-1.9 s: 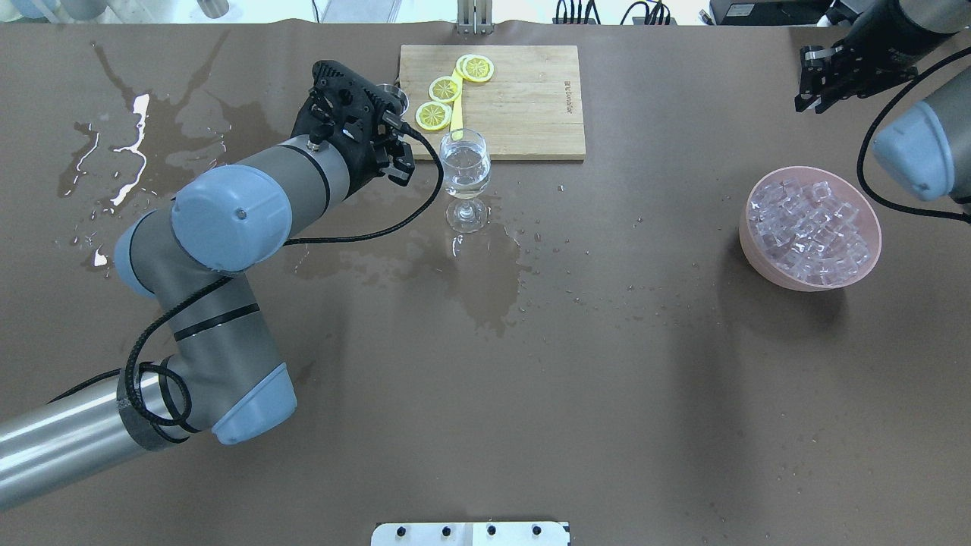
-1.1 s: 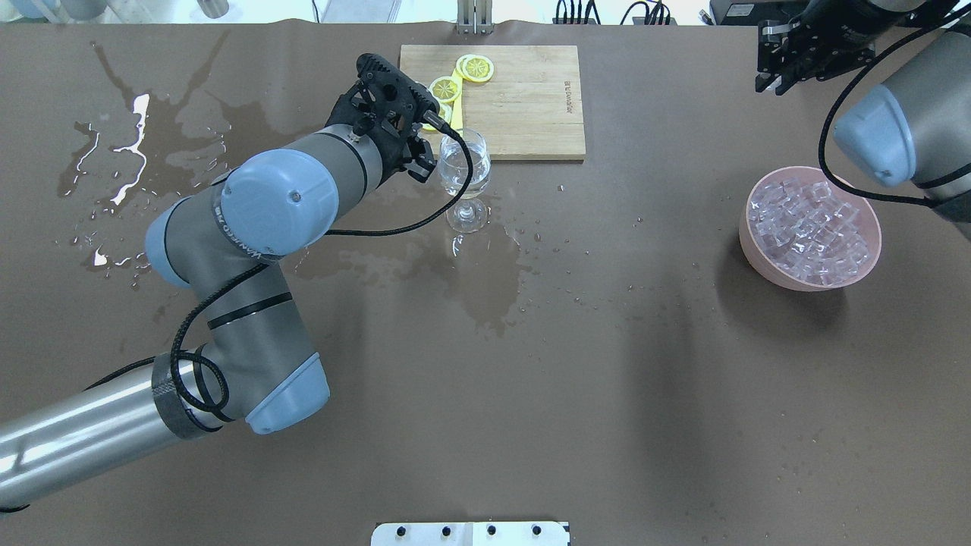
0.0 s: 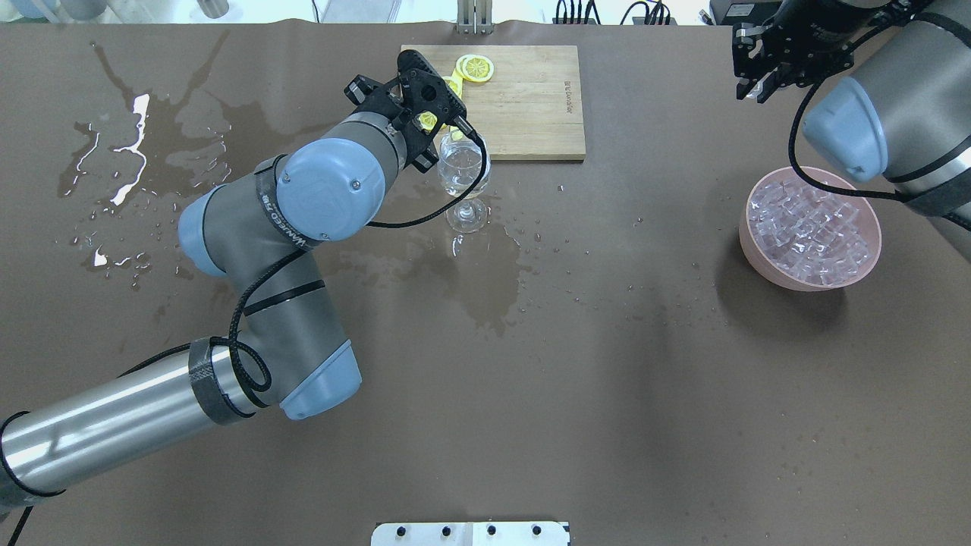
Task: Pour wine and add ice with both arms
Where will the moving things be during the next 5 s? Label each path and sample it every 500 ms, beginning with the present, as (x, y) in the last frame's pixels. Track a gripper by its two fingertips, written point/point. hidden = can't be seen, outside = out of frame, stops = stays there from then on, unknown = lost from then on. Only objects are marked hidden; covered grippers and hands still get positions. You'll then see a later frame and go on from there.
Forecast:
robot's left gripper: (403, 101)/(414, 113) (398, 103)/(408, 115) (406, 107)/(416, 120) (411, 106)/(420, 119) (412, 103)/(419, 117) (410, 100)/(417, 114) (405, 91)/(411, 106) (400, 89)/(406, 104) (399, 85)/(404, 100) (398, 81)/(402, 96) (401, 72)/(404, 88)
robot's right gripper: (737, 95)/(754, 98) (745, 92)/(763, 95) (744, 85)/(762, 87) (734, 84)/(752, 86) (729, 87)/(747, 90) (732, 87)/(749, 90) (736, 87)/(753, 90) (735, 85)/(753, 88) (724, 81)/(742, 84) (722, 92)/(739, 93) (724, 115)/(741, 116)

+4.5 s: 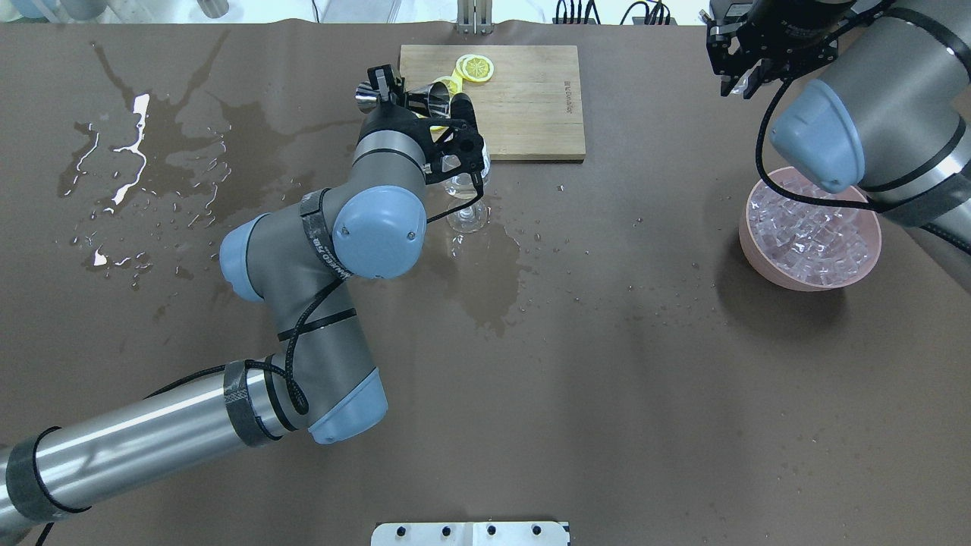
steel jigger: (402, 99) (406, 97) (410, 95) (412, 93) (411, 89) (411, 88) (417, 84) (388, 72) (343, 58) (273, 61) (201, 78)
clear ice cube: (739, 86) (736, 96) (733, 105) (724, 112) (697, 109) (680, 107) (658, 109) (636, 113) (616, 116) hidden hidden
robot's left gripper: (398, 81)/(403, 96) (402, 71)/(405, 87) (410, 74)/(411, 89) (409, 72)/(408, 87) (407, 68)/(406, 83) (406, 66)/(404, 81) (413, 60)/(413, 75) (409, 52)/(414, 68) (334, 41)/(342, 56) (242, 55)/(253, 68) (172, 90)/(184, 100)
robot's right gripper: (722, 94)/(740, 95) (724, 116)/(741, 117) (721, 118)/(738, 119) (709, 119)/(726, 120) (677, 115)/(694, 116) (660, 114)/(678, 115) (637, 117)/(655, 119) (615, 119)/(633, 121) (599, 123)/(618, 125) (570, 118)/(588, 118) (501, 101)/(519, 100)

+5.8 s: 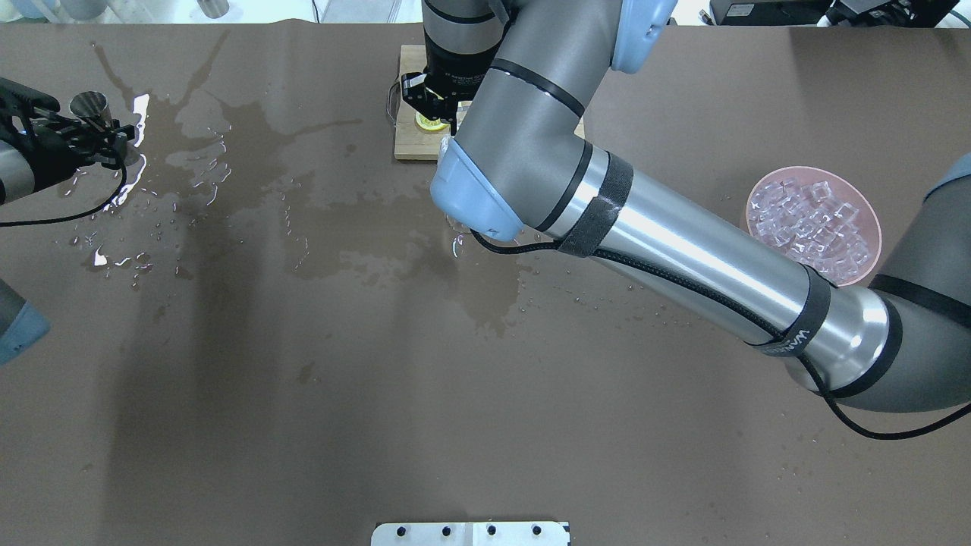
steel jigger: (106, 123) (97, 126) (89, 129) (105, 132) (120, 136) (133, 139) (140, 143) stops
robot's left gripper: (121, 124)/(133, 129) (104, 122)/(117, 126) (102, 133)/(115, 137) (126, 142)/(138, 146) (137, 140)/(149, 144) (141, 137)/(154, 141) (140, 133)/(161, 139) (143, 131)/(168, 138) (129, 128)/(178, 143) (118, 134)/(167, 149) (81, 140)/(131, 154)
robot's right gripper: (457, 131)/(474, 130) (459, 133)/(476, 132) (461, 133)/(477, 132) (457, 137)/(473, 136) (448, 138)/(479, 135) (453, 117)/(509, 114) (600, 77)/(664, 77) (788, 63)/(853, 60) (859, 87)/(923, 85) (869, 97)/(933, 95) (882, 114)/(947, 112)

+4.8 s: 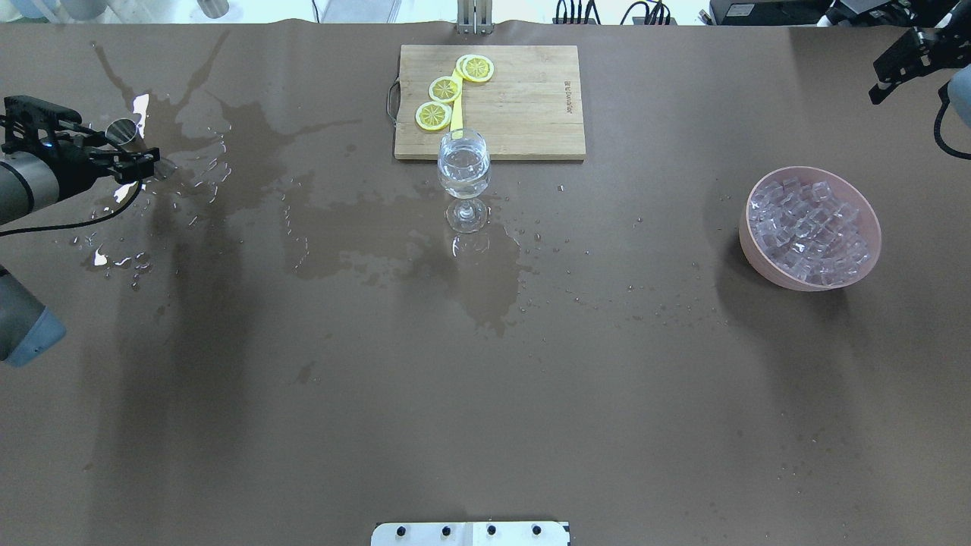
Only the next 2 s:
robot's left gripper: (99, 139)/(148, 154) (45, 137)/(96, 150) outside/(15, 114) outside outside
robot's right gripper: (876, 105)/(940, 104) (894, 131)/(958, 129) (928, 163)/outside (964, 162)/outside outside

